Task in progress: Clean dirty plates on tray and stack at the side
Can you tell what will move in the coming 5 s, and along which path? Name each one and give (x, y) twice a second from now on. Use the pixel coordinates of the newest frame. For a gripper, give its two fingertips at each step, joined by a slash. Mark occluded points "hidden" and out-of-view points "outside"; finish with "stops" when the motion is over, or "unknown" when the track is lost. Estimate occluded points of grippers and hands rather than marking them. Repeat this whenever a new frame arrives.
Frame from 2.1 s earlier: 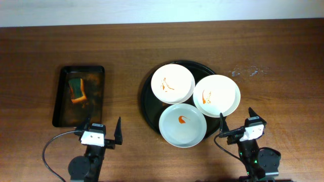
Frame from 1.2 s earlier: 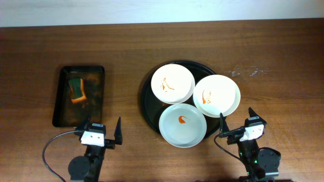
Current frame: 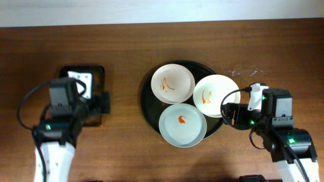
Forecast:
orange and green sponge: hidden (78, 90) (79, 90) (78, 88) (75, 84) (78, 83) (108, 83) (172, 101) (186, 113) (189, 119) (187, 117)
robot's left gripper: (80, 95)/(108, 95) (66, 89)/(85, 84) (73, 92)/(82, 89) (82, 90)/(82, 90) (78, 85)/(78, 85) (78, 85)/(78, 85) (107, 82)/(107, 82) (179, 107)/(179, 107) (185, 112)/(185, 112) (192, 121)/(192, 121) (187, 116)/(187, 116)
robot's right gripper: (224, 107)/(250, 108) (224, 107)/(250, 108) (224, 107)/(250, 108) (225, 107)/(251, 108) (225, 108)/(251, 109) (225, 108)/(251, 109) (220, 109)/(245, 112) (207, 126)/(218, 129) (203, 127)/(210, 130) (206, 128)/(206, 128) (206, 129)/(206, 129)

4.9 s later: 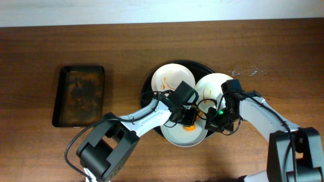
orange and green sponge: (191, 120) (167, 107) (157, 104) (167, 108) (165, 103) (158, 98) (150, 92) (142, 87) (165, 101) (166, 113) (153, 104)
pale blue plate: (184, 125) (184, 125) (183, 126) (181, 127) (181, 128) (189, 127) (198, 126) (207, 126) (217, 121) (217, 121) (217, 117)
robot's left gripper: (192, 121)/(192, 121) (166, 116)/(166, 116) (143, 95)/(143, 95) (172, 119)/(172, 119) (160, 101)/(160, 101) (147, 90)/(147, 90) (139, 86)/(139, 86) (139, 86)/(139, 86) (169, 106)/(169, 106) (168, 118)/(168, 118) (157, 105)/(157, 105)
robot's right gripper: (206, 129)/(206, 129) (205, 129)/(206, 129) (200, 127)/(211, 131) (203, 131)/(203, 132) (203, 133)/(203, 133) (214, 129)/(214, 129) (232, 123)/(232, 123) (230, 119)/(230, 119) (240, 117)/(240, 117) (240, 117)/(240, 117) (243, 112)/(243, 112)

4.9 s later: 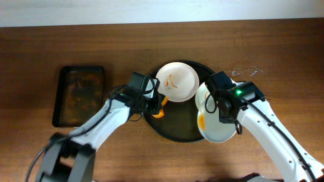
orange and green sponge: (159, 106) (130, 95) (130, 95) (130, 95) (130, 95) (168, 96) (200, 104) (204, 105) (196, 97) (203, 105) (188, 91)
pale blue plate: (217, 119) (215, 108) (235, 82) (260, 89) (266, 92) stops
cream plate: (219, 98) (219, 99) (219, 99) (219, 99) (218, 99) (213, 108) (210, 112) (210, 112) (211, 112) (211, 112) (213, 109)
pale pink plate: (177, 82) (177, 82) (177, 82) (177, 82) (177, 82) (172, 85) (169, 87) stops
robot's left gripper: (160, 107)/(160, 107) (129, 96)/(129, 96) (129, 96)/(129, 96) (129, 96)/(129, 96) (129, 97)/(129, 97) (152, 93)/(152, 93) (213, 106)/(213, 106) (207, 116)/(207, 116) (194, 89)/(194, 89) (207, 114)/(207, 114) (196, 100)/(196, 100)
robot's right gripper: (241, 115)/(241, 115) (227, 100)/(227, 100) (237, 92)/(237, 92) (293, 95)/(294, 96) (234, 101)/(245, 105) (231, 118)/(231, 118) stops

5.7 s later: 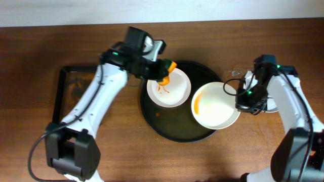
orange and green sponge: (167, 72) (155, 70) (143, 68) (123, 77) (121, 79) (123, 80) (129, 82) (149, 92) (170, 102) (161, 97) (165, 96)
cream plate: (216, 106) (217, 96) (218, 85) (260, 77) (269, 81) (268, 87) (267, 93) stops
pale pink plate: (169, 87) (169, 87) (169, 87) (169, 87) (170, 90) (170, 93) (171, 96) (172, 100) (174, 104) stops
robot's left gripper: (168, 74)/(168, 74) (149, 63)/(149, 63) (145, 67)/(145, 67) (118, 79)/(118, 79) (121, 81)/(121, 81) (121, 81)/(121, 81) (134, 82)/(134, 82) (171, 104)/(171, 104) (170, 105)/(170, 105) (160, 97)/(160, 97) (160, 92)/(160, 92)
robot's right gripper: (239, 110)/(239, 110) (241, 89)/(241, 89) (233, 81)/(234, 81) (285, 85)/(285, 85) (276, 84)/(286, 91) (186, 85)/(196, 85) (194, 104)/(194, 104) (195, 106)/(195, 107) stops

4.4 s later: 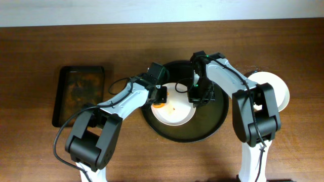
orange and green sponge: (160, 98) (165, 96) (166, 95) (163, 94) (165, 98) (168, 99) (165, 106) (180, 112) (173, 106) (159, 101) (146, 92)
pale pink plate: (174, 104) (174, 104) (173, 103) (176, 109) (176, 108) (177, 109) (176, 108) (177, 109) (177, 109) (173, 108) (176, 111)
robot's left gripper: (159, 99)/(159, 99) (159, 94)/(159, 94) (159, 90)/(159, 90) (164, 97)/(164, 97) (161, 92)/(161, 92) (173, 102)/(173, 102) (154, 98)/(154, 98) (183, 113)/(183, 113) (175, 109)/(175, 109) (156, 101)/(156, 101) (136, 88)/(136, 88)
robot's right gripper: (195, 108)/(195, 108) (195, 108)/(195, 108) (195, 109)/(195, 109) (198, 111)/(198, 111) (198, 111)/(199, 111) (199, 112)/(199, 112) (199, 112)/(199, 112) (199, 112)/(199, 112) (200, 112)/(200, 112) (196, 113)/(196, 113) (198, 114)/(200, 114)

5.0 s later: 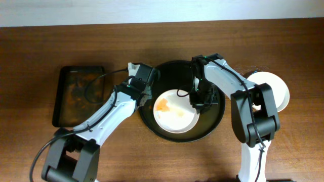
orange and green sponge: (146, 92) (144, 95) (143, 96) (143, 96) (143, 96) (143, 96) (134, 93) (139, 88) (158, 103) stops
pale pink plate: (176, 111) (182, 107) (196, 99) (207, 87) (239, 86) (270, 92) (267, 92) stops
robot's left gripper: (136, 88)/(136, 88) (135, 95)/(135, 95) (135, 95)/(135, 95) (135, 95)/(135, 95) (135, 95)/(135, 95) (135, 95)/(135, 95) (112, 97)/(112, 97) (139, 89)/(139, 89) (155, 101)/(166, 104) (161, 99)/(161, 99) (160, 101)/(160, 101)
robot's right gripper: (198, 114)/(200, 114) (199, 115)/(199, 115) (220, 90)/(220, 90) (219, 82)/(220, 82) (256, 87)/(256, 87) (290, 89)/(303, 101) (238, 88)/(255, 94) (213, 92)/(230, 93) stops

